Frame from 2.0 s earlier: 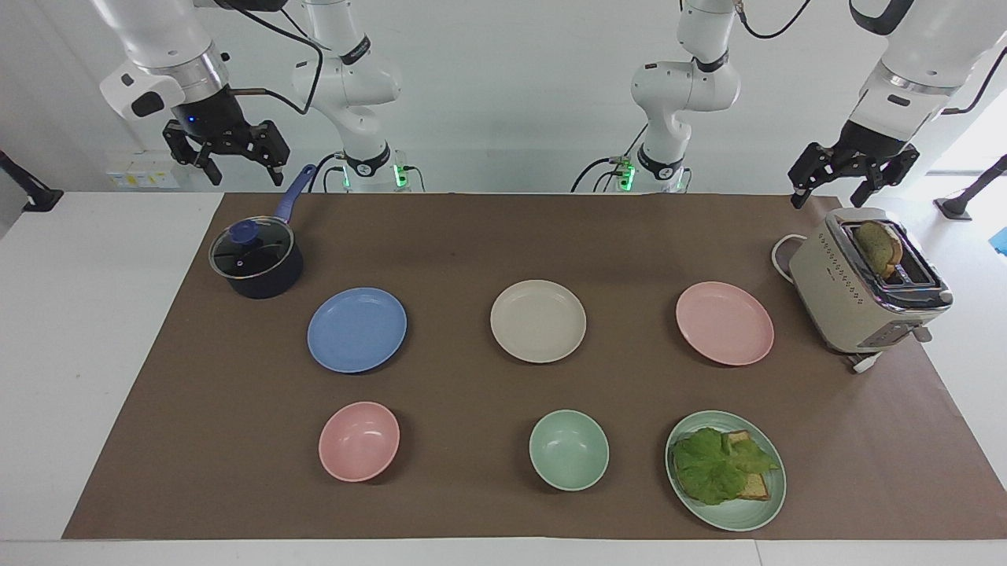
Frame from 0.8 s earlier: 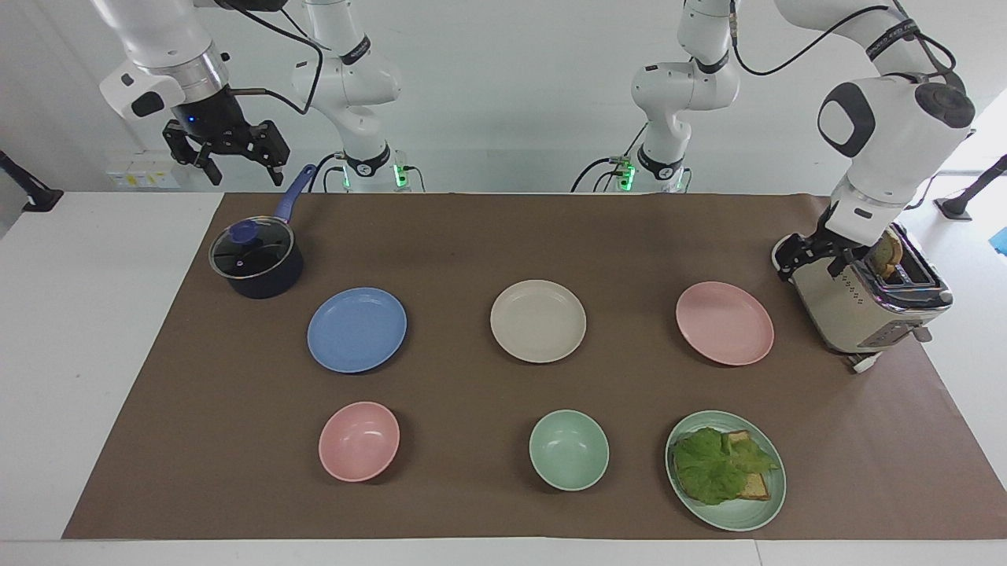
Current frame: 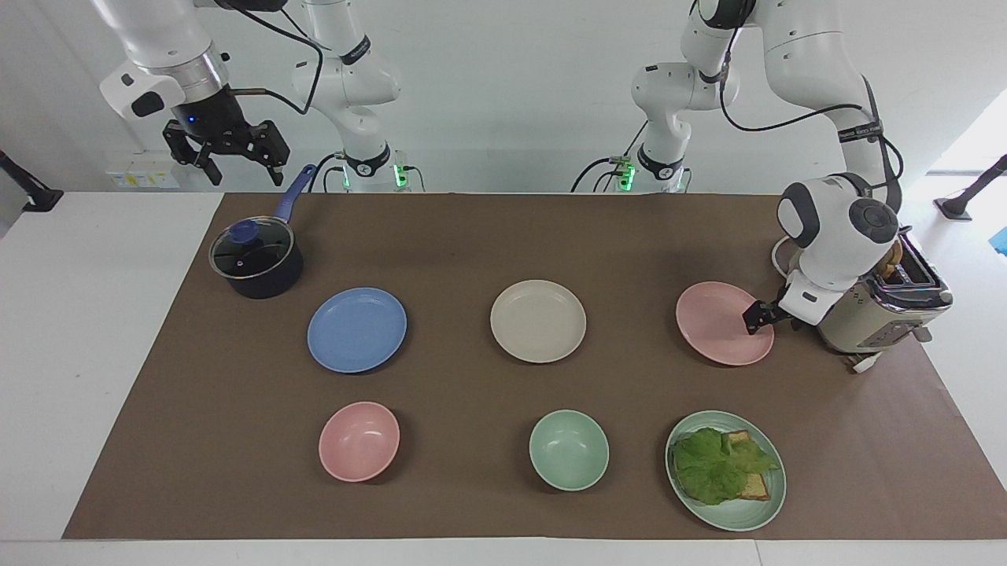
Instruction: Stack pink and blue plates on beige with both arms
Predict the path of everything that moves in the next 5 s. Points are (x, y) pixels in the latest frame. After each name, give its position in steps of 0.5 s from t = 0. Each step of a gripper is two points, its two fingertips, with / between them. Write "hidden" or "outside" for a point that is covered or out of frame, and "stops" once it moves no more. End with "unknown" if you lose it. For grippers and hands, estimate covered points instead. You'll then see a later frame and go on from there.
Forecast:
pink plate: (725, 322) (725, 322) (721, 327) (717, 324) (695, 307) (614, 289) (544, 297) (535, 305) (538, 315) stops
robot's left gripper: (753, 331)/(794, 327) (743, 332)/(780, 327) (758, 328)/(764, 327) (760, 315)/(764, 315) (740, 297)/(743, 297) (660, 284)/(664, 284) (571, 290)/(574, 290) (578, 294)/(581, 294) (575, 294)/(591, 296) (572, 293)/(606, 296) (688, 287)/(728, 287)
robot's right gripper: (220, 181)/(277, 181) (220, 181)/(277, 181) (220, 181)/(277, 181) (218, 180)/(275, 181) (198, 179)/(253, 182) (196, 179)/(252, 183) (192, 185)/(249, 188) (196, 188)/(252, 191) (199, 190)/(254, 193) (202, 198)/(257, 201) (235, 246)/(287, 247)

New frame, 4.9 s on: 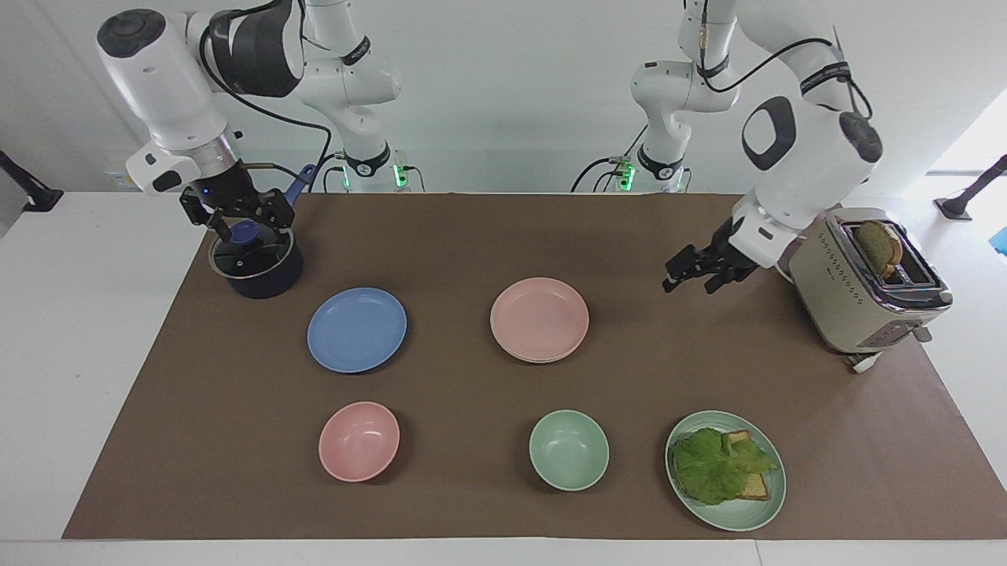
blue plate: (357, 329) (357, 329) (357, 329) (357, 329) (357, 329) (355, 327) (363, 293) (396, 262) (474, 264) (515, 281) (539, 296)
robot's left gripper: (669, 289)/(707, 290) (759, 282)/(805, 281) (790, 249)/(843, 250) (791, 234)/(846, 234) stops
robot's right gripper: (230, 239)/(283, 241) (258, 290)/(306, 289) (278, 320)/(322, 319) (284, 334)/(325, 332) (301, 336)/(314, 336) (304, 329)/(305, 329) (311, 294)/(313, 294) (329, 262)/(331, 262) (426, 262)/(428, 262) (471, 280)/(473, 280) (493, 298)/(495, 298)

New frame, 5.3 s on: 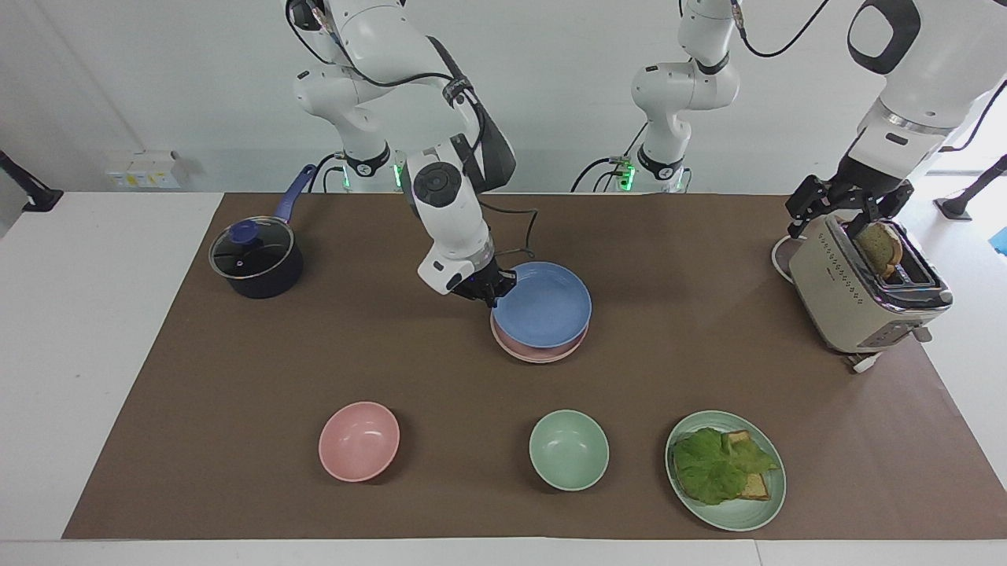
robot's right gripper: (491, 304)/(493, 304) (492, 308)/(493, 307) (485, 309)/(499, 308) (467, 302)/(510, 297) (411, 287)/(459, 283) (346, 274)/(396, 274) (286, 253)/(335, 258) (231, 211)/(282, 217) (205, 176)/(260, 183) (213, 181)/(268, 187) (217, 184)/(274, 187)

